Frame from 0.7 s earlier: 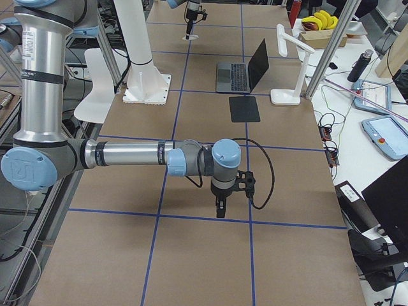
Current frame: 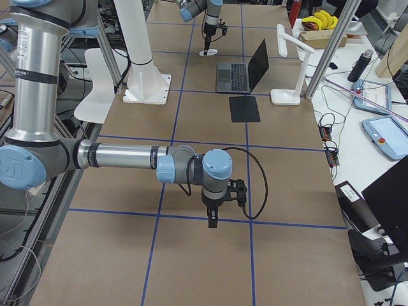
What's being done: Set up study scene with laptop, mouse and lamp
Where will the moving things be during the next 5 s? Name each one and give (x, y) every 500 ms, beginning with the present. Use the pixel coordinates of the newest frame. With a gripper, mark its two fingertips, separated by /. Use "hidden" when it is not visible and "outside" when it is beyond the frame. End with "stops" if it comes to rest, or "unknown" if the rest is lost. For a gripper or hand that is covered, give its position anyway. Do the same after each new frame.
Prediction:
white computer mouse: (208, 52) (221, 67) (234, 82) (243, 93) (244, 96) (245, 98) stops
robot's left gripper: (206, 53)/(205, 57) (220, 70)/(220, 75) (233, 86)/(233, 92) (240, 93)/(241, 100) (242, 92)/(244, 102) (240, 90)/(241, 99) (232, 73)/(231, 81) (226, 45)/(223, 52) (227, 18)/(222, 24) outside/(214, 5) outside

